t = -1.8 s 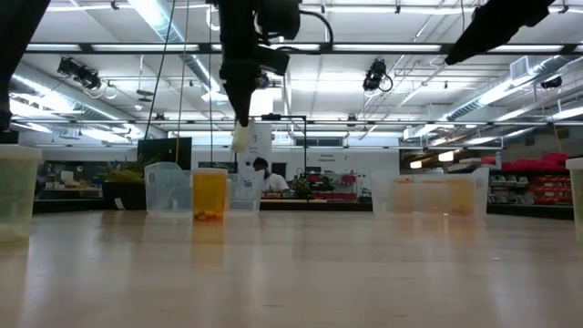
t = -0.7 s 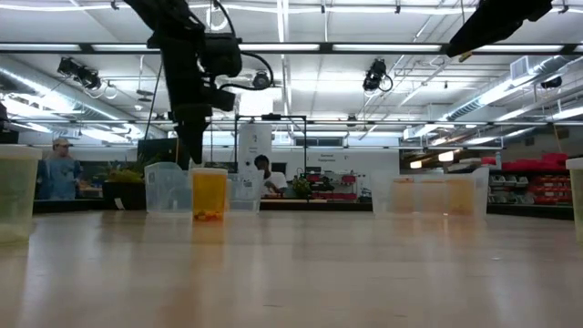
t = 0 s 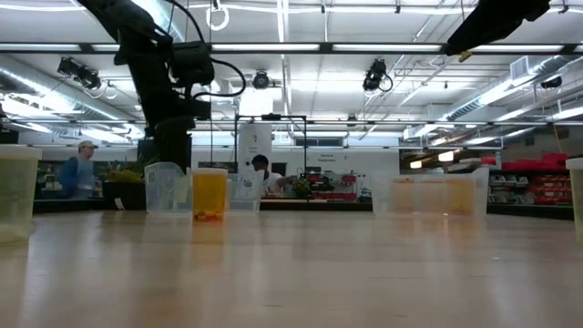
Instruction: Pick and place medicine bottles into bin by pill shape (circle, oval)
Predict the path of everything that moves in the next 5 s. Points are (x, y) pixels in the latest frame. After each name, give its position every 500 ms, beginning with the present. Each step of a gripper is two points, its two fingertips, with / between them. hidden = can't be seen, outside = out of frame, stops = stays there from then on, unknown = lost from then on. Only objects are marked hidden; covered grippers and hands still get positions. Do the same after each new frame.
orange medicine bottle: (210, 194) (210, 194) (210, 194) (210, 194) (210, 194) (210, 194) (210, 194) (214, 194) (237, 195) (260, 195) (287, 196)
robot's left gripper: (181, 173)/(184, 175) (179, 174)/(181, 176) (181, 175)/(185, 177) (184, 183)/(186, 185) (181, 183)/(184, 187) (186, 165)/(190, 168) (201, 148)/(200, 145) (188, 160)/(181, 158) (196, 202)/(188, 205) (246, 193)/(242, 198) (268, 190)/(268, 195)

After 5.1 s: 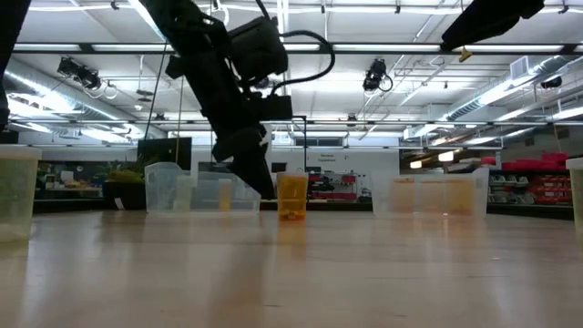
orange medicine bottle: (292, 196) (306, 196) (315, 196) (327, 196) stops
robot's left gripper: (271, 193)/(271, 198) (285, 201)/(287, 207) (290, 196)/(293, 201) (309, 182)/(314, 186) (297, 158)/(300, 161) (262, 143)/(262, 144) (246, 134)/(246, 134) (249, 134)/(246, 134) (261, 125)/(261, 125) (275, 110)/(276, 109) (248, 71)/(245, 64)
robot's right gripper: (444, 42)/(443, 50) (443, 40)/(441, 49) (443, 40)/(442, 49) (443, 41)/(442, 49) (433, 43)/(434, 51) (397, 74)/(400, 79) (367, 92)/(373, 98) (348, 119)/(356, 124) (335, 126)/(344, 130) stops

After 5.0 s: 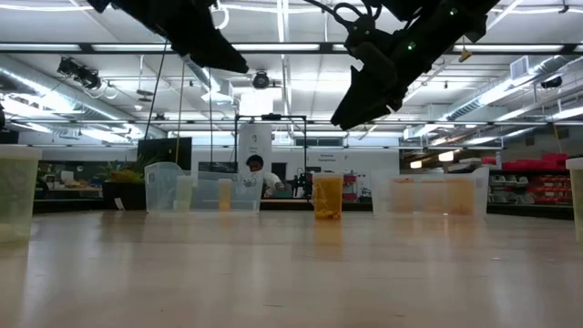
orange medicine bottle: (327, 196) (327, 196) (327, 196) (327, 196) (327, 196) (327, 196) (327, 196) (330, 196) (332, 196) (332, 192) (334, 175)
robot's left gripper: (248, 71)/(245, 64) (219, 57)/(215, 48) (198, 62)/(192, 52) (183, 85)/(177, 75) (176, 89)/(169, 79) stops
robot's right gripper: (333, 124)/(342, 129) (320, 105)/(330, 114) (316, 95)/(327, 106) (296, 137)/(309, 141) (298, 159)/(310, 159) (308, 172)/(320, 172) (308, 172)/(320, 173) (314, 175)/(326, 177) (324, 180)/(334, 180) (325, 180)/(335, 181) (328, 175)/(336, 176)

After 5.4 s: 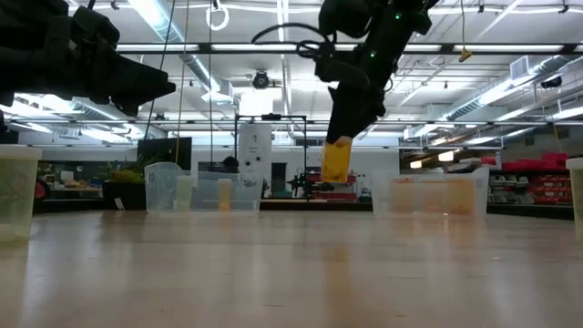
orange medicine bottle: (336, 160) (370, 142) (401, 153) (416, 175) (422, 193) stops
robot's right gripper: (330, 144)/(339, 148) (361, 120)/(371, 124) (390, 140)/(403, 138) (415, 163)/(428, 157) (412, 184)/(427, 180) (412, 186)/(429, 182) (413, 186)/(430, 182) (414, 186)/(433, 181) (404, 147)/(424, 146) (415, 121)/(425, 130) (479, 121)/(481, 138)

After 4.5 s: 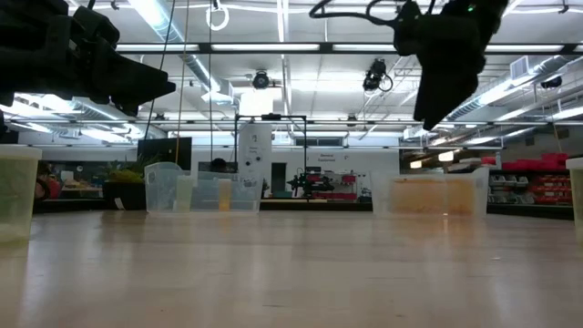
pale yellow medicine bottle: (581, 199) (581, 199) (581, 199) (581, 199) (581, 199) (581, 199) (581, 199) (581, 199) (581, 199) (579, 198) (529, 178)
robot's right gripper: (415, 121)/(425, 130) (479, 121)/(481, 138) (564, 93)/(549, 127) outside outside outside (580, 177)/(569, 181) outside/(581, 183) outside outside/(580, 183) (573, 176)/(567, 179)

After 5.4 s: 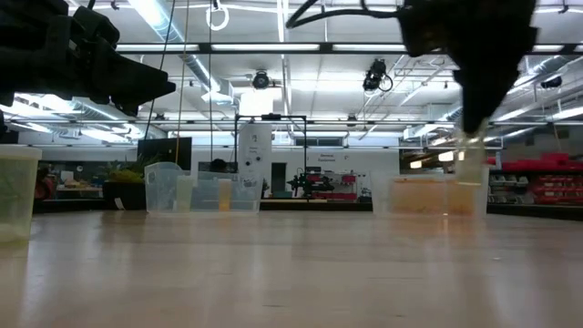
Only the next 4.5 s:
pale yellow medicine bottle: (470, 155) (380, 142) (321, 139) (286, 146) (251, 153) (270, 179) (284, 196) stops
robot's right gripper: (474, 134)/(476, 139) (378, 131)/(384, 136) (318, 116)/(325, 122) (266, 141)/(274, 145) (247, 138)/(254, 141) (276, 172)/(283, 175) (283, 182)/(290, 184) (278, 167)/(289, 171) (285, 128)/(294, 132) (317, 133)/(325, 138)

